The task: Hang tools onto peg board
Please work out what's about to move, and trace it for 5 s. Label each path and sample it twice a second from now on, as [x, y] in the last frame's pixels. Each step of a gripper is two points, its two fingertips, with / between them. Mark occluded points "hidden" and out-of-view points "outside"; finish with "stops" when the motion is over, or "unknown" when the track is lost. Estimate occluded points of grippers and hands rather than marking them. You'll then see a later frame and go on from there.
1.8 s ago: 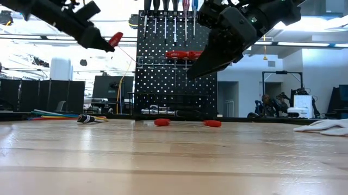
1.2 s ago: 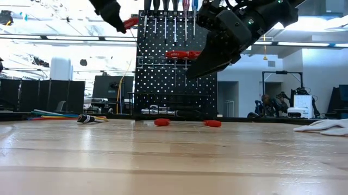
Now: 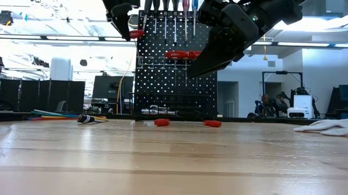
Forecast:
small red T-handle hex key: [137, 42] [140, 54] [139, 59] stops
red T-handle hex key: [206, 123] [206, 123] [206, 123] [206, 123] [206, 123] [205, 123] [202, 114] [192, 75] [179, 36] [174, 34] [169, 32]
robot's left gripper: [127, 40]/[128, 40] [130, 53]/[130, 53] [122, 48]/[123, 48] [95, 48]/[95, 47] [95, 53]/[94, 50] [128, 47]/[128, 46] [155, 71]/[157, 73] [164, 72]/[169, 71] [179, 49]/[180, 41] [178, 46]/[178, 45] [174, 52]/[174, 52]
robot's right gripper: [188, 73]/[188, 77] [188, 73]/[188, 77] [189, 74]/[189, 77] [198, 94]/[198, 95] [214, 121]/[219, 121] [215, 124]/[219, 124] [208, 136]/[209, 135] [201, 68]/[203, 66] [179, 30]/[181, 25] [178, 31]/[180, 25] [187, 47]/[190, 40]

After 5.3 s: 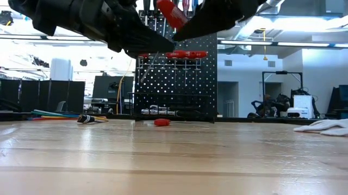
red T-handle hex key: [166, 30] [169, 33] [175, 10] [167, 26] [167, 36] [168, 41] stops
robot's left gripper: [174, 50]/[174, 50] [174, 51]/[174, 51] [147, 95]/[148, 97] [145, 95]/[145, 97] [145, 95]/[146, 97] [145, 95]/[146, 97] [146, 94]/[146, 96] [146, 94]/[147, 96] [152, 87]/[152, 89] [145, 50]/[146, 50] [141, 47]/[142, 47]
robot's right gripper: [176, 39]/[175, 40] [183, 24]/[182, 25] outside/[183, 1] [171, 19]/[172, 19] [171, 30]/[172, 30] [171, 36]/[172, 37] [173, 39]/[174, 40] [174, 40]/[175, 40] [174, 40]/[176, 41] [170, 36]/[172, 37] [173, 38]/[175, 39]

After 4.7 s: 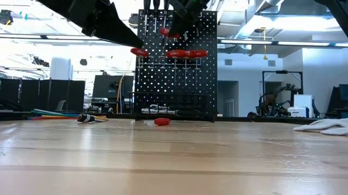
red T-handle hex key: [167, 41] [170, 43] [171, 38] [169, 28] [176, 28] [163, 21] [149, 13] [148, 14] [147, 16] [136, 10] [125, 4]
robot's left gripper: [143, 46]/[143, 46] [141, 47]/[142, 47] [141, 47]/[142, 47] [132, 41]/[133, 43] [128, 36]/[129, 37] [134, 24]/[134, 22] [139, 27]/[139, 26] [138, 27]/[138, 26] [135, 36]/[135, 36] [120, 24]/[120, 24] [120, 16]/[120, 16]
robot's right gripper: [170, 36]/[172, 37] [174, 39]/[176, 40] [175, 35]/[177, 36] [177, 25]/[178, 25] [181, 23]/[182, 24] [176, 2]/[174, 4] [157, 0]/[156, 3] [157, 3]/[156, 5] [167, 22]/[164, 27] [144, 14]/[145, 24] outside

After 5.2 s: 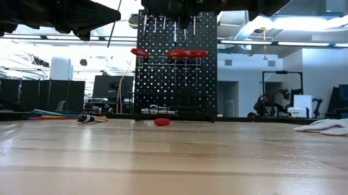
red T-handle hex key: [121, 2] [121, 2] [121, 2] [120, 2] [120, 2] [120, 2] [123, 3] [138, 5] [154, 8] [161, 22] [164, 40]
robot's left gripper: [120, 16]/[120, 16] [120, 16]/[120, 16] [122, 17]/[122, 17] [122, 16]/[122, 16] [123, 11]/[123, 11] [123, 13]/[123, 13] [122, 13]/[122, 13] [123, 25]/[122, 22] [125, 32]/[124, 28] [126, 37]/[124, 34] [125, 37]/[124, 33]
robot's right gripper: outside/[142, 1] outside outside outside outside outside outside outside outside [158, 17]/[159, 17] [162, 30]/[164, 30]

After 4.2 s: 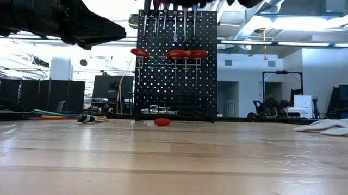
red T-handle hex key: [160, 9] [162, 30] [164, 42] [164, 50] [164, 59] [163, 62] stops
red T-handle hex key: [170, 123] [170, 123] [170, 123] [170, 123] [170, 123] [170, 123] [170, 123] [168, 123] [166, 107] [166, 68] [214, 2]
robot's left gripper: [126, 35]/[125, 32] [125, 37]/[124, 34] [125, 37]/[124, 33] [125, 37]/[124, 33] [125, 37]/[124, 34] [125, 37]/[124, 33] [125, 37]/[125, 33] [125, 38]/[124, 34] [125, 38]/[124, 34] [124, 42]/[122, 40] outside
robot's right gripper: outside/[164, 0] [159, 21]/[161, 21] [163, 34]/[165, 34] [164, 39]/[166, 39] [161, 38]/[168, 38] [164, 9]/[170, 11] [170, 86]/[171, 86] [166, 117]/[169, 115] [167, 140]/[168, 138] [159, 72]/[159, 72] outside

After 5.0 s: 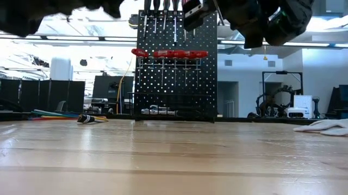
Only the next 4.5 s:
red T-handle hex key: [214, 2] [213, 2] [215, 2] hidden [141, 23] [150, 26] [151, 36] [150, 45] [150, 52] [150, 59]
robot's left gripper: outside outside outside outside [140, 10]/[141, 11] [150, 13]/[151, 13] [149, 28]/[151, 29] [149, 33]/[150, 33] [146, 39]/[151, 38] [129, 32]/[133, 31]
robot's right gripper: outside outside outside outside [175, 45]/[175, 51] [198, 49]/[195, 54] [197, 45]/[195, 51] [197, 44]/[195, 50] [197, 44]/[195, 50] [217, 39]/[215, 45]

